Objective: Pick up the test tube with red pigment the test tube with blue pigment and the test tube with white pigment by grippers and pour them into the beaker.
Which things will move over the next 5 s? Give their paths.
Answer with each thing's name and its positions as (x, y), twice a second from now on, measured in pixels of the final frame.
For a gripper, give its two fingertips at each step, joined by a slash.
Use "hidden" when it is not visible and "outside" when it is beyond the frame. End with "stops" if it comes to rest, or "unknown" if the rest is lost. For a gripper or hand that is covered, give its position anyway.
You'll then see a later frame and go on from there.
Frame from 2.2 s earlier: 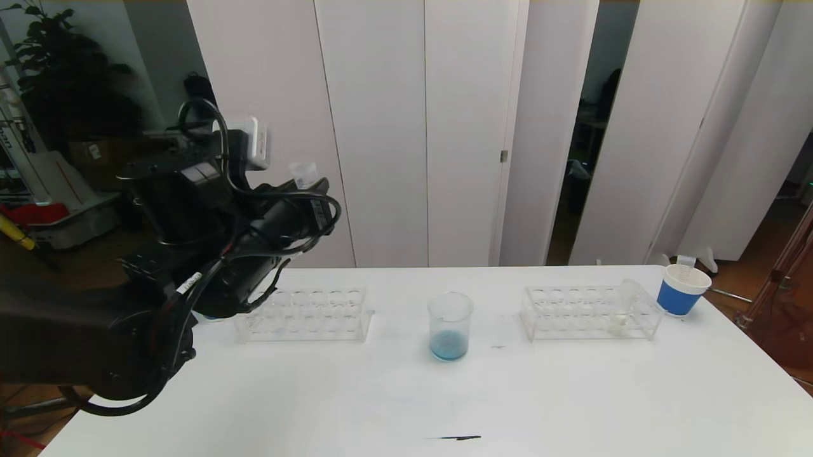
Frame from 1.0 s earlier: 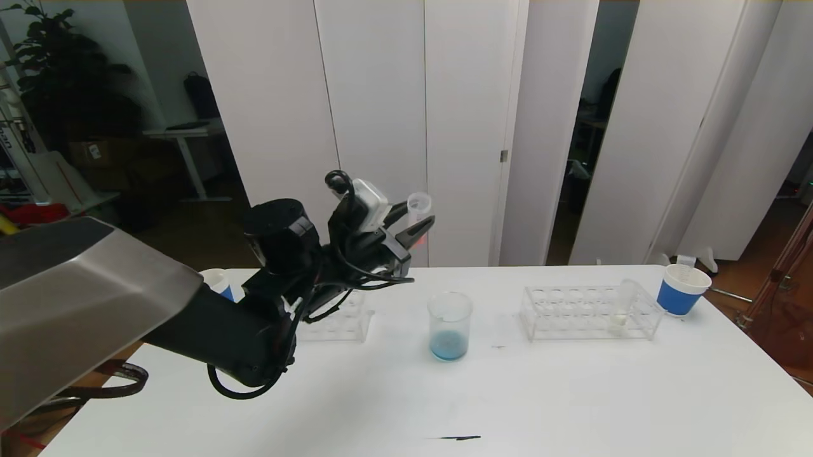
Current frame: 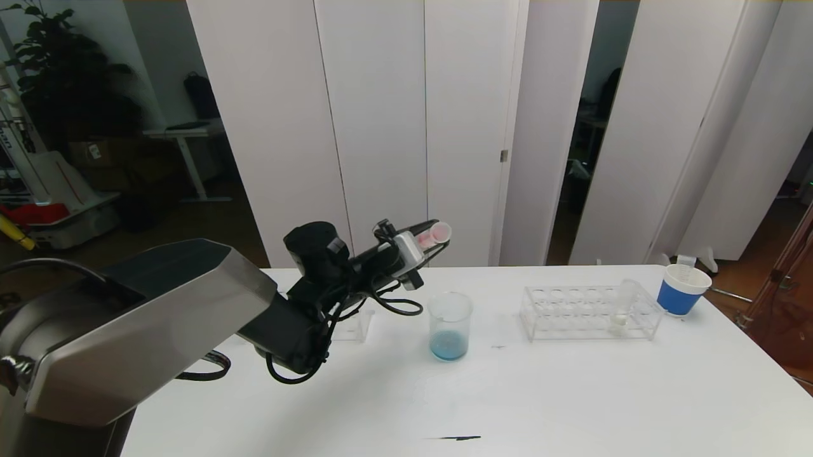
test tube with red pigment: (432, 236) (431, 243) (431, 250) (433, 255) (436, 259) (444, 259) (445, 256) (445, 253) (445, 250) (444, 247) (440, 243)
left gripper: (437, 221)/(450, 241) (438, 230)/(444, 253) (438, 240)/(439, 264) (441, 246)/(438, 270) (445, 250)/(438, 275) (452, 250)/(446, 275) (453, 248)/(447, 273) (453, 246)/(447, 270) (453, 243)/(447, 267) (453, 240)/(446, 264) (449, 237)/(443, 261)

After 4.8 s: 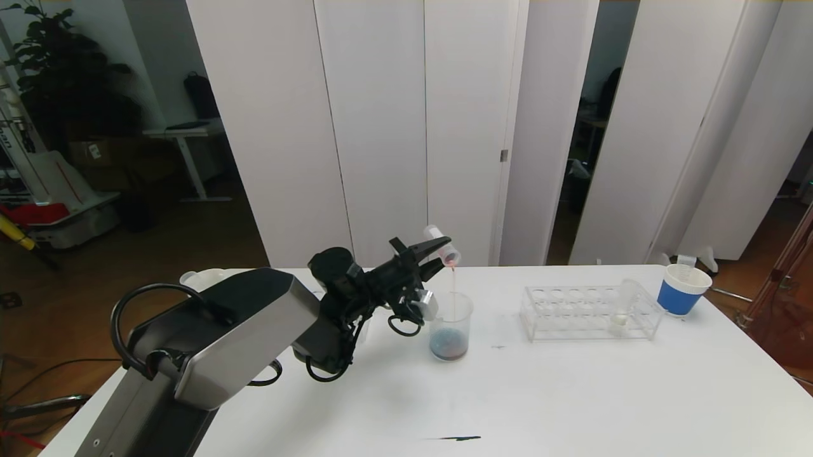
test tube with red pigment: (442, 245) (438, 241) (438, 240) (438, 236) (438, 233) (432, 226) (408, 208) (377, 208) (347, 212) (295, 205) (221, 201)
left gripper: (451, 239)/(445, 263) (447, 235)/(441, 259) (447, 234)/(441, 258) (447, 230)/(441, 254) (447, 226)/(440, 251) (439, 217)/(437, 242) (404, 190)/(424, 217) (367, 192)/(392, 199) (333, 201)/(360, 201) (278, 190)/(305, 190) (206, 185)/(234, 185)

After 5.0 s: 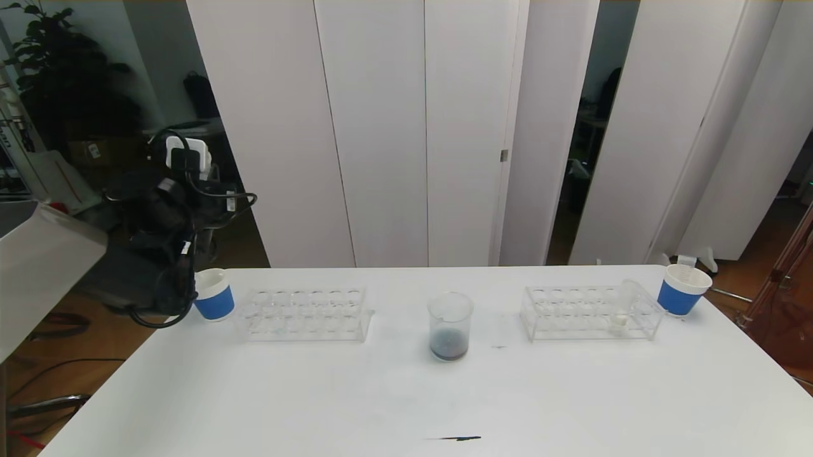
test tube with red pigment: (221, 201) (215, 242) (215, 256) (216, 260) (217, 276) (217, 284) stops
left gripper: (206, 185)/(234, 185) (201, 231)/(229, 231) (201, 248)/(228, 248) (200, 251)/(229, 251) (194, 252)/(237, 252) (188, 247)/(239, 247) (168, 204)/(228, 202) (96, 158)/(180, 155) (0, 189)/(65, 183) outside outside

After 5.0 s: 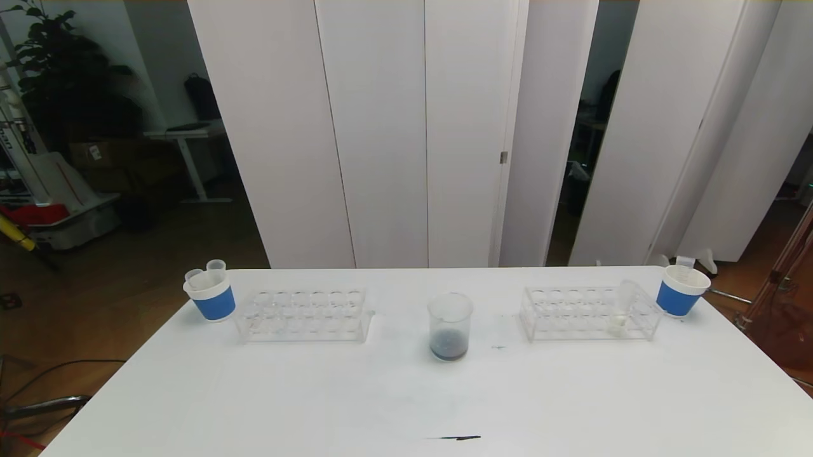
right gripper: outside outside outside outside outside outside outside outside (650, 268)/(699, 260) (640, 296)/(699, 291) (620, 309)/(683, 305)

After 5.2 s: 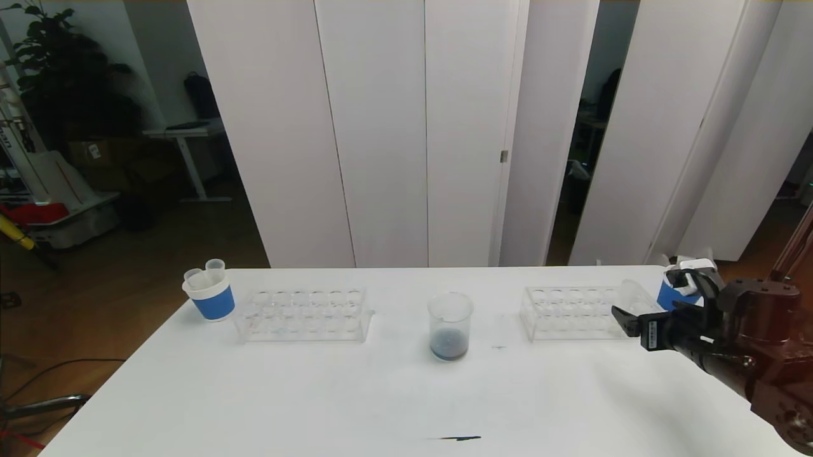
test tube with white pigment: (625, 306) (625, 306) (625, 305) (625, 304) (626, 301) (629, 291) (633, 248) (623, 204) (586, 196) (550, 187) (520, 196)
right gripper: (612, 307)/(673, 303) (598, 298)/(656, 296) (601, 294)/(646, 292) (613, 289)/(640, 289) (613, 287)/(641, 287) (617, 276)/(645, 277) (621, 233)/(650, 232) (611, 191)/(640, 187) (574, 183)/(603, 177) (536, 176)/(565, 167) (506, 190)/(533, 177)

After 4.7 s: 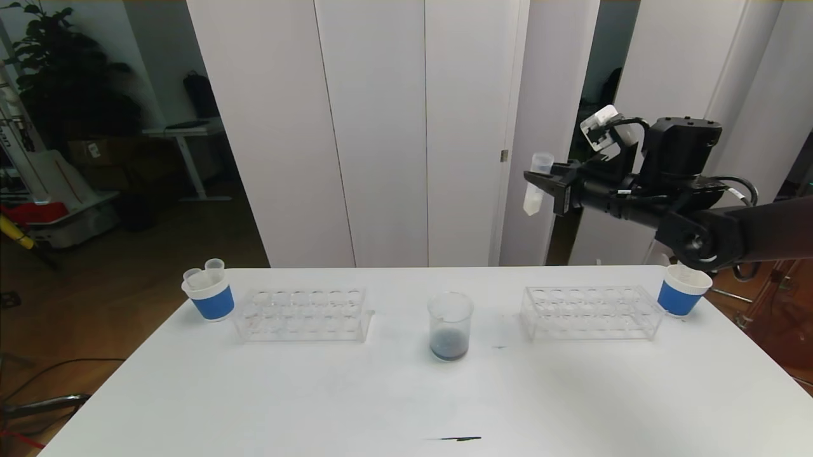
test tube with white pigment: (537, 184) (512, 202) (486, 221) (484, 219) (476, 228) (476, 234) (472, 233) (467, 231) (464, 229) (460, 224) (459, 219)
right gripper: (523, 174)/(553, 164) (497, 197)/(523, 183) (470, 221)/(493, 203) (467, 225)/(479, 203) (459, 236)/(464, 213) (465, 247)/(462, 223) (465, 248)/(459, 224) (462, 247)/(454, 223) (460, 246)/(451, 222) (459, 241)/(448, 218) (459, 237)/(446, 216)

